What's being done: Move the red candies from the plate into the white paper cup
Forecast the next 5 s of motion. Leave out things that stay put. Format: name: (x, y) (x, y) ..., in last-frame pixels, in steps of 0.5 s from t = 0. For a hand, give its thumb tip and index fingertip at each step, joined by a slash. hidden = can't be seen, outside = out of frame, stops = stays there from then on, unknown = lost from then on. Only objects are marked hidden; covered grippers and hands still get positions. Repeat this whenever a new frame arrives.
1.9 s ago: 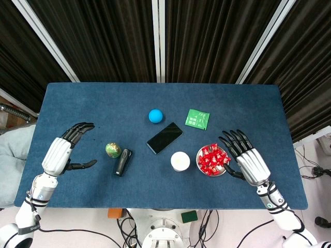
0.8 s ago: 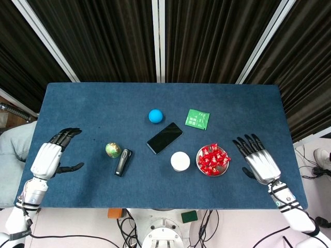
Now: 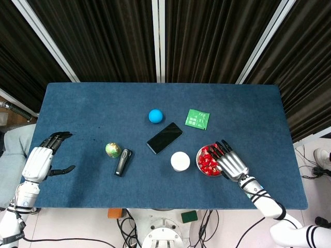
red wrapped candy: (212, 160) (212, 160) (212, 160) (211, 160) (210, 159) (210, 158) (210, 157) (213, 155) (212, 152) (204, 152) (188, 156)
left robot hand: (75, 166)/(72, 134) (74, 166)/(71, 134) (74, 166)/(72, 135) (74, 166)/(71, 135) (73, 166)/(70, 135) (73, 166)/(69, 135) (73, 166)/(70, 135) (73, 166)/(71, 135) (74, 166)/(71, 135) (73, 166)/(70, 135) (69, 167)/(65, 136)
right robot hand: (219, 167)/(208, 150) (216, 166)/(207, 153) (216, 166)/(209, 156) (213, 163)/(209, 156) (213, 161)/(209, 156) (213, 160)/(209, 155) (213, 159)/(209, 153) (216, 157)/(212, 151) (216, 155)/(213, 149) (207, 154)/(205, 148) (191, 158)/(188, 152)

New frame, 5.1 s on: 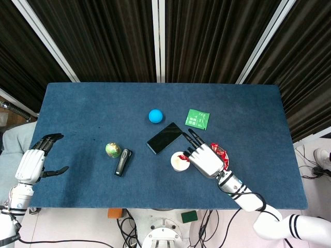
red wrapped candy: (184, 158) (179, 158) (178, 160) (179, 164) stops
left robot hand: (68, 167)/(64, 136) (65, 167)/(60, 136) (64, 168)/(59, 137) (65, 168)/(59, 137) (65, 168)/(60, 137) (64, 168)/(58, 137) (62, 171)/(56, 139) stops
right robot hand: (187, 159)/(184, 153) (182, 160)/(179, 154) (181, 161)/(177, 154) (183, 163)/(178, 154) (185, 162)/(177, 153) (199, 158)/(188, 145) (226, 161)/(217, 146) (228, 167)/(220, 153) (225, 166)/(218, 154) (223, 163)/(219, 155) (223, 161)/(219, 154)

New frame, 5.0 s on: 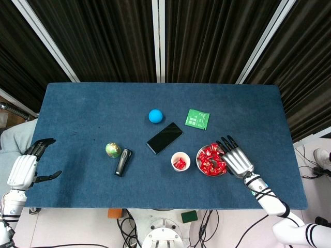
red wrapped candy: (222, 158) (207, 153) (183, 160) (178, 163) stops
right robot hand: (223, 161)/(219, 154) (208, 155)/(204, 148) (184, 160)/(179, 153) (183, 162)/(170, 150) (211, 158)/(201, 144) (224, 161)/(218, 148) (224, 162)/(218, 149) (220, 162)/(214, 150) (218, 160)/(213, 151) (217, 158)/(213, 149) (216, 157)/(212, 150)
human hand on the left: outside outside outside outside outside outside outside outside outside (13, 135)/(27, 129) (28, 139)/(35, 130)

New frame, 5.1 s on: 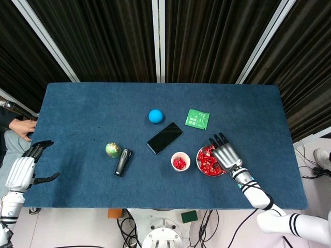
red wrapped candy: (214, 154) (212, 153) (203, 153) (185, 158) (181, 162) stops
left robot hand: (59, 173)/(54, 142) (59, 173)/(54, 142) (58, 172)/(52, 142) (56, 173)/(48, 142) stops
right robot hand: (216, 157)/(212, 150) (214, 155)/(210, 148) (206, 154)/(201, 145) (186, 157)/(181, 149) (188, 160)/(179, 150) (209, 159)/(202, 148) (220, 162)/(215, 152) (220, 161)/(216, 154) (219, 160)/(215, 153) (217, 159)/(214, 153) (212, 155)/(208, 149)
human hand on the left: (31, 140)/(36, 131) (31, 142)/(36, 135) (30, 144)/(36, 136) (30, 144)/(36, 136) (30, 144)/(36, 136) (30, 144)/(36, 136) (30, 143)/(34, 136) (24, 141)/(29, 136) (11, 134)/(19, 132) outside outside

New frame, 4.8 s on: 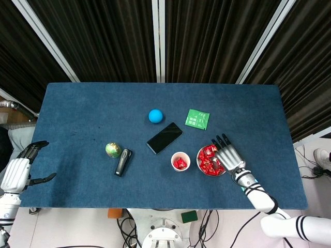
red wrapped candy: hidden hidden (221, 156) (221, 156) hidden (221, 156) (220, 156) (219, 157) (218, 155) (197, 154) (182, 160)
right robot hand: (217, 158)/(214, 152) (204, 152)/(200, 145) (184, 159)/(179, 152) (187, 159)/(177, 147) (218, 156)/(209, 139) (227, 161)/(220, 147) (224, 160)/(218, 148) (221, 158)/(217, 149) (219, 155)/(216, 147) (198, 153)/(194, 145) (185, 158)/(178, 150)
human hand on the right: outside outside outside outside outside (1, 154)/(4, 157) (2, 153)/(6, 158) (1, 154)/(5, 159) (3, 153)/(8, 157) (3, 152)/(10, 156) (2, 152)/(10, 155)

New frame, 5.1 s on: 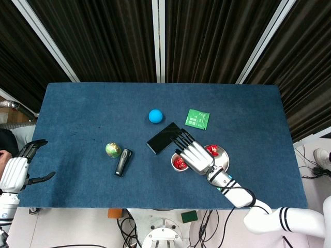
right robot hand: (184, 160)/(175, 151) (202, 157)/(194, 143) (212, 156)/(205, 143) (212, 157)/(206, 145) (211, 156)/(205, 147) (212, 156)/(208, 149) (211, 155)/(208, 149) (210, 154)/(206, 148) (203, 152)/(199, 146) (188, 156)/(184, 150) (180, 159)/(175, 154)
human hand on the right: (2, 151)/(10, 155) (3, 150)/(13, 155) (6, 151)/(14, 157) outside outside (14, 152)/(21, 153) (15, 145)/(21, 149) outside outside outside outside

